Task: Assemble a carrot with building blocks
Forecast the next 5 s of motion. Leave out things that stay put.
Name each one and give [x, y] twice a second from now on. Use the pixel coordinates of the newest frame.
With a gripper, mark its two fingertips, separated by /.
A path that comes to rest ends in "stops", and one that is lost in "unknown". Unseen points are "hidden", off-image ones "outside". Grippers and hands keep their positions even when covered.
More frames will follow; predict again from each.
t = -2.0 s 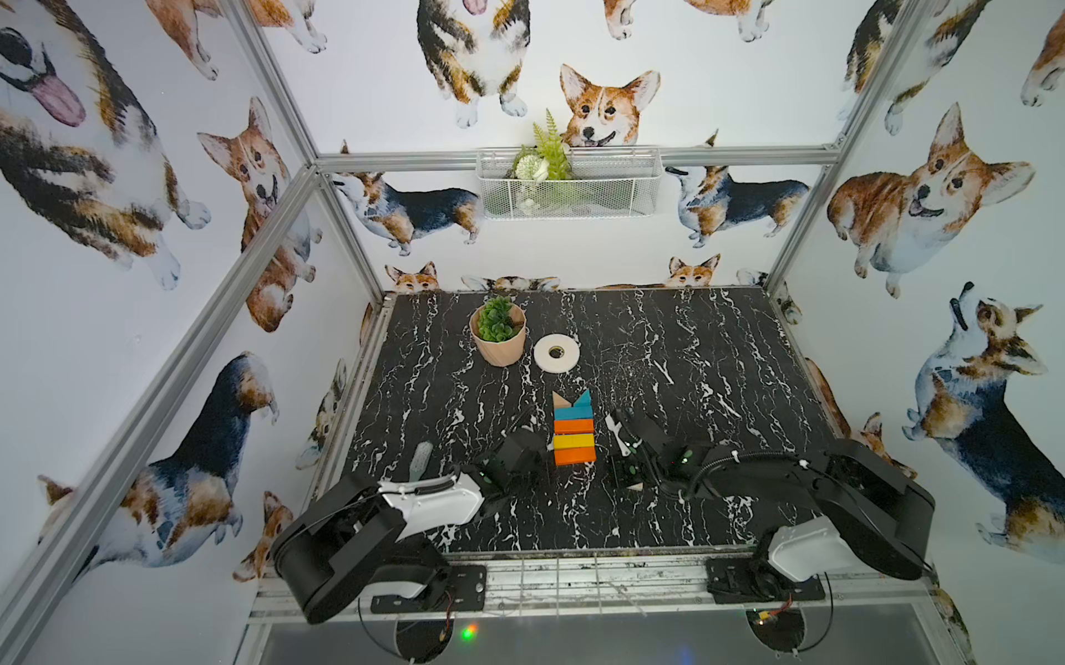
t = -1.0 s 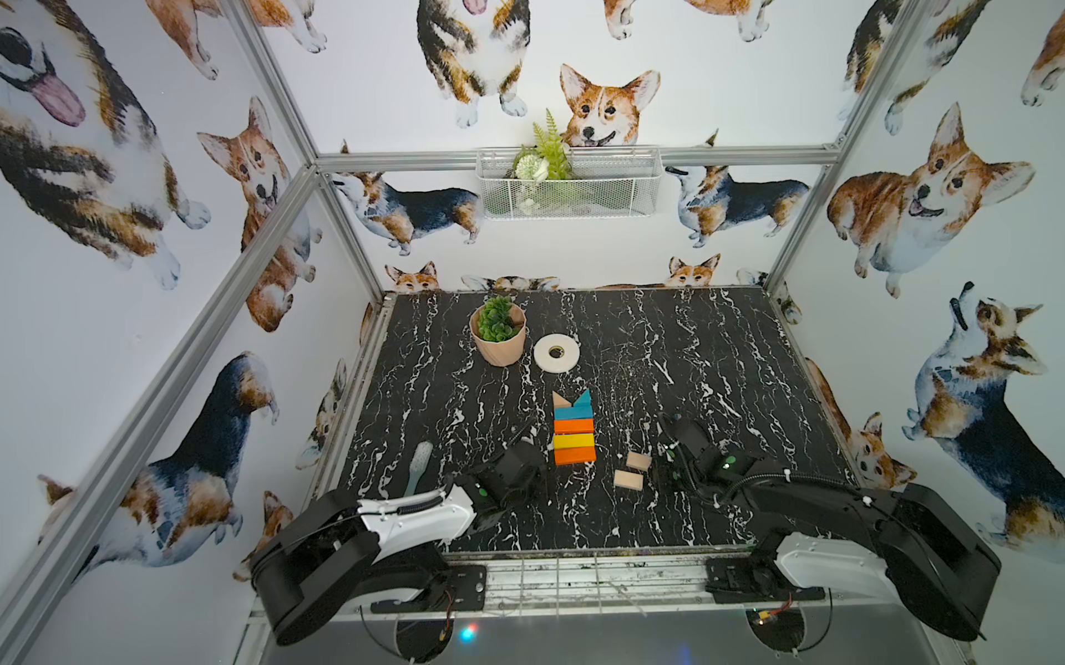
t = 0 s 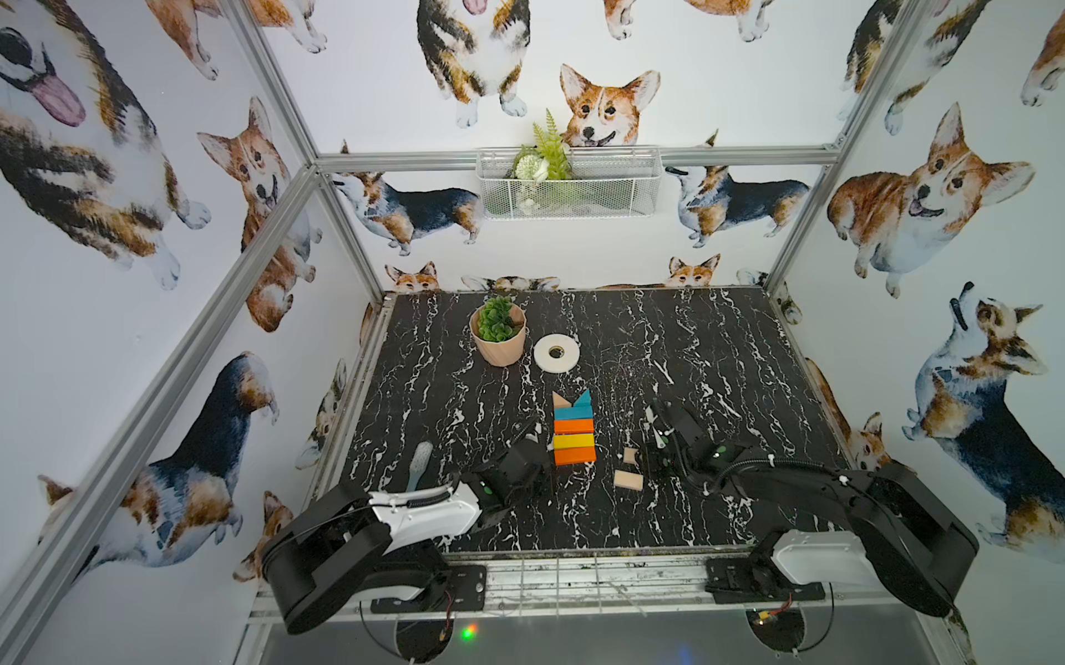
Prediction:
plain wooden block: [636, 457] [622, 456] [611, 467] [598, 470] [591, 474] [588, 472] [582, 469] stops
right gripper: [641, 469]/[637, 452] [627, 467]/[623, 452] [620, 479]/[614, 464] [608, 483]/[603, 467] [602, 487]/[596, 470] [598, 486]/[593, 469] [592, 483]/[587, 466] [591, 482]/[586, 465] [612, 482]/[610, 463] [611, 484]/[607, 465] [597, 482]/[594, 465]

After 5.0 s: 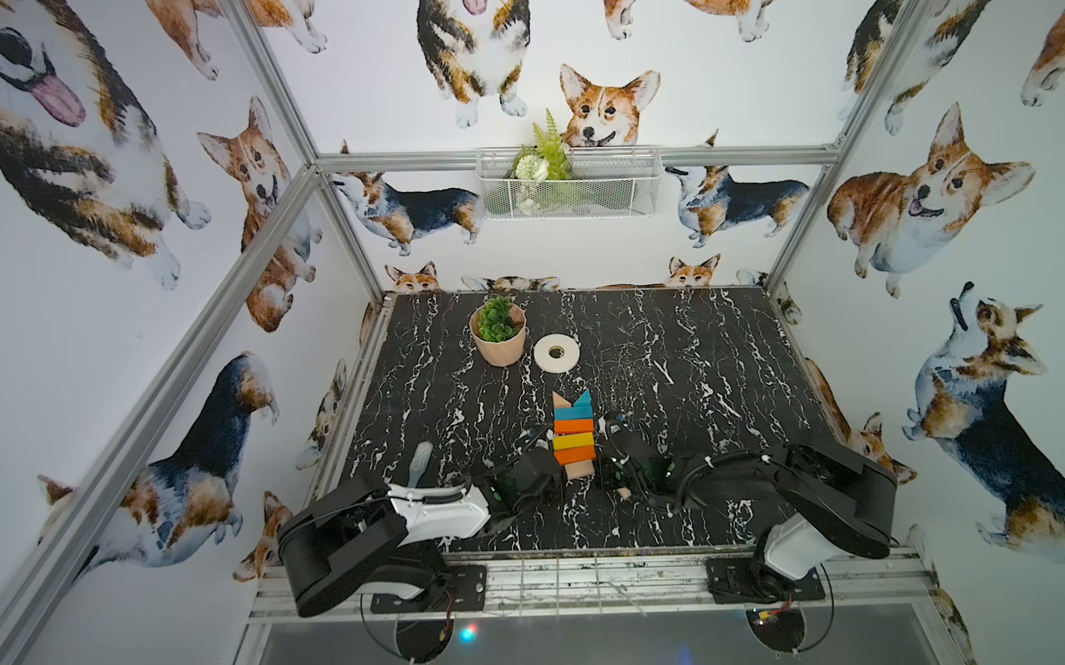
plain wooden block: [629, 485] [629, 485] [629, 485] [629, 485] [629, 485] [629, 485] [629, 485] [629, 485] [627, 486] [613, 487] [590, 486]
left gripper: [564, 487]/[561, 469] [563, 486]/[560, 468] [564, 484]/[560, 465] [565, 481]/[562, 463] [567, 479]/[563, 461] [567, 477]/[564, 461] [562, 481]/[559, 463] [546, 490]/[543, 470] [542, 495]/[539, 475] [548, 496]/[545, 476] [550, 504]/[546, 484]
right gripper: [597, 482]/[594, 465] [596, 483]/[593, 467] [595, 482]/[592, 465] [594, 479]/[591, 463] [594, 479]/[591, 462] [594, 479]/[591, 462] [600, 479]/[597, 462] [632, 486]/[630, 467] [644, 497]/[640, 478] [618, 498]/[613, 481] [598, 496]/[593, 480]

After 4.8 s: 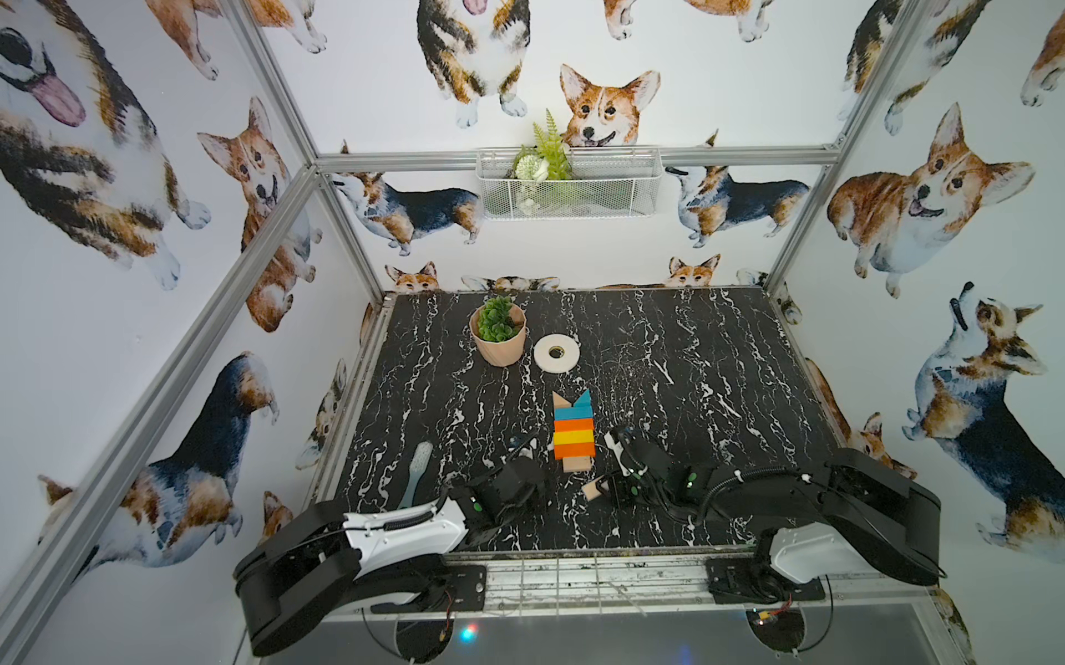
plain wooden block: [596, 487] [582, 485] [583, 484] [579, 482] [572, 480] stops
right gripper: [602, 497]/[597, 480] [592, 495]/[587, 480] [614, 501]/[611, 483] [605, 504]/[602, 485] [588, 505]/[584, 487] [582, 510]/[579, 491] stops

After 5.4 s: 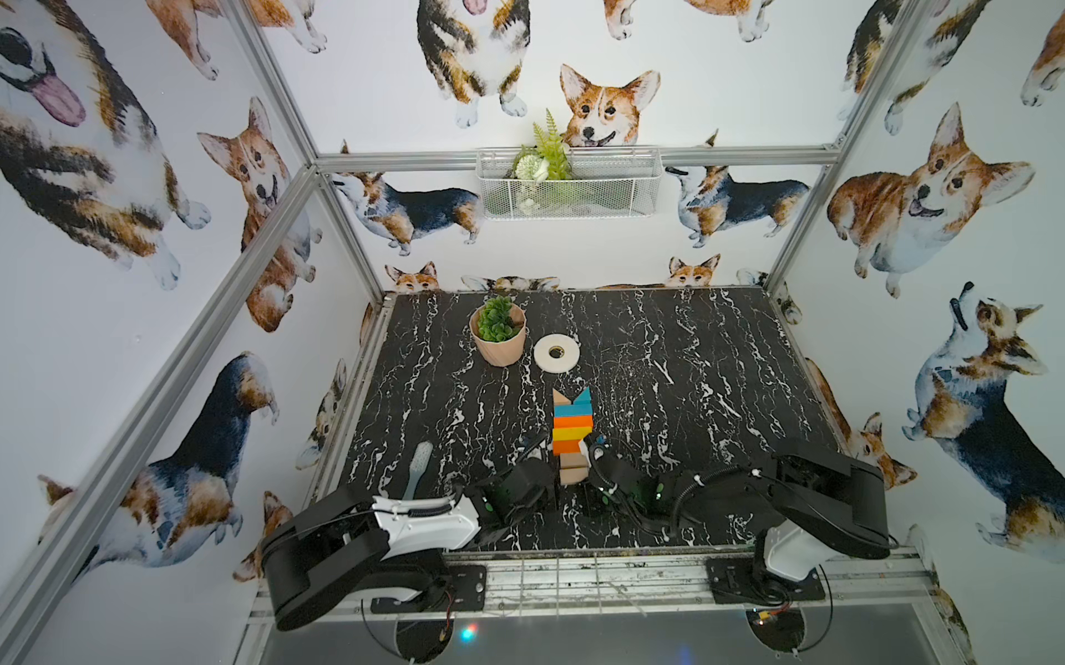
left gripper: [561, 494]/[557, 475] [562, 489]/[559, 470] [562, 489]/[559, 470] [558, 491]/[554, 472] [553, 494]/[550, 474] [549, 495]/[546, 475] [549, 495]/[546, 475] [550, 494]/[547, 474] [547, 491]/[544, 471] [529, 468]/[526, 450] [507, 441]/[505, 424]
right gripper: [584, 504]/[581, 487] [581, 500]/[577, 484] [584, 500]/[581, 484] [591, 496]/[587, 479] [597, 492]/[594, 474] [602, 489]/[599, 470] [601, 489]/[598, 470] [599, 489]/[596, 470] [606, 491]/[602, 473] [634, 470]/[631, 453] [667, 443]/[665, 426]

